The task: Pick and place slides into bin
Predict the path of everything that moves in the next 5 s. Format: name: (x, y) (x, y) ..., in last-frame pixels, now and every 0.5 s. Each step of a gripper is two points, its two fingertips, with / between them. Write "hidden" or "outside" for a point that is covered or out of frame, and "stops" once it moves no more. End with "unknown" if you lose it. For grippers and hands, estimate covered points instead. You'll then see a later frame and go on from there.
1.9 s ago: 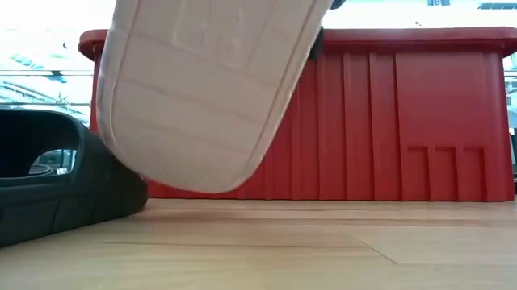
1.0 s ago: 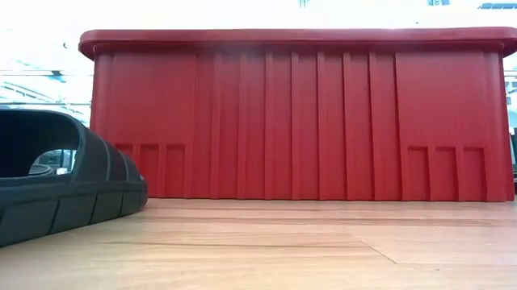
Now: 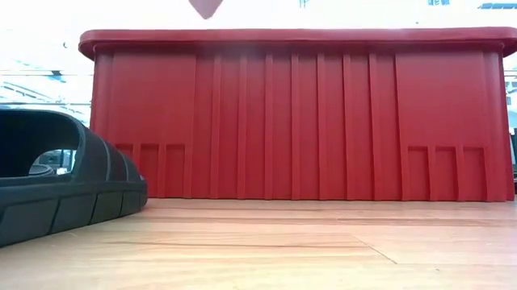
white slide sandal: (207, 2) (264, 11) hidden hidden hidden hidden hidden hidden hidden hidden hidden
right gripper: outside (305, 13)/(299, 8) (304, 34)/(296, 30) (301, 70)/(292, 66) (294, 99)/(284, 95) (281, 115)/(272, 111) (272, 120)/(262, 116) (265, 122)/(255, 118) (262, 125)/(251, 120) (266, 127)/(250, 120) (280, 117)/(258, 109)

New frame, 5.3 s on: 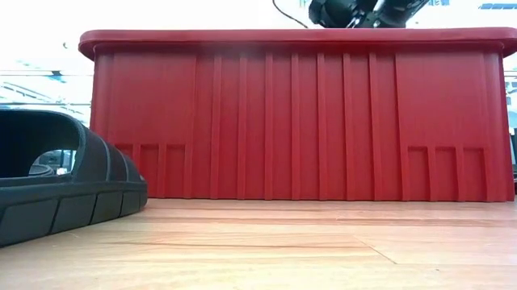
right gripper: (294, 101)/(273, 93) (292, 72)/(272, 64) (289, 42)/(271, 34) (289, 15)/(274, 8) (292, 6)/(281, 0) (292, 6)/(283, 0) outside outside outside outside outside

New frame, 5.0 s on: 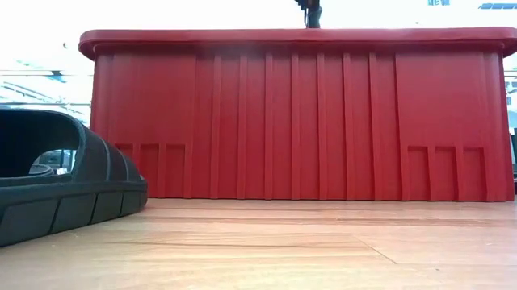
black slide sandal: (28, 173) (28, 173) (26, 175) hidden hidden hidden hidden hidden hidden hidden (198, 5)

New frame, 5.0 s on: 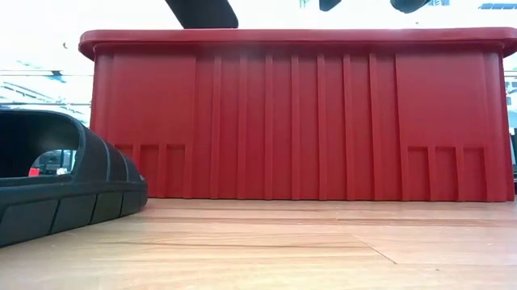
black slide sandal: (198, 5) (196, 29) hidden hidden hidden hidden hidden hidden hidden hidden hidden
left gripper: outside (187, 23)/(200, 20) (209, 86)/(222, 83) (223, 111)/(235, 109) (227, 131)/(239, 129) (223, 142)/(235, 140) (221, 145)/(233, 143) (221, 144)/(234, 141) (219, 142)/(235, 140) (218, 140)/(236, 138) (228, 125)/(246, 122)

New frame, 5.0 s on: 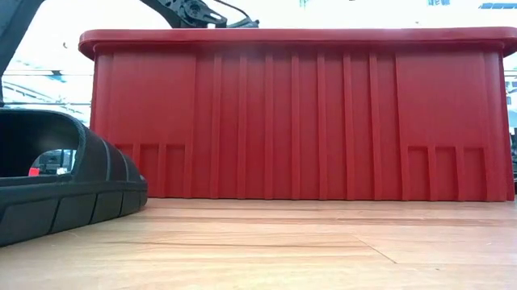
left gripper: (228, 125)/(246, 122) (224, 134)/(241, 131) (218, 143)/(236, 140) (222, 141)/(239, 139) (227, 137)/(245, 135) (221, 143)/(238, 140) (214, 148)/(232, 145) (213, 149)/(231, 147) (213, 149)/(231, 147) (209, 150)/(232, 148) (206, 151)/(234, 148)

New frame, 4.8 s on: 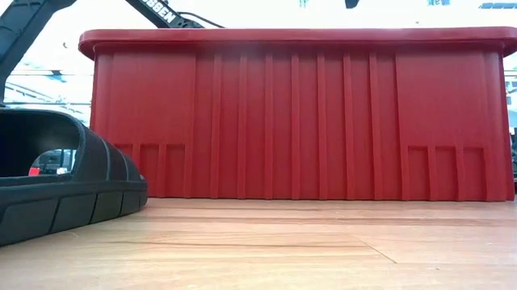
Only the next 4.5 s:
left gripper: (206, 151)/(233, 148) (208, 146)/(237, 144) (215, 119)/(244, 116) (213, 64)/(240, 61) (206, 11)/(220, 13) outside outside outside outside outside

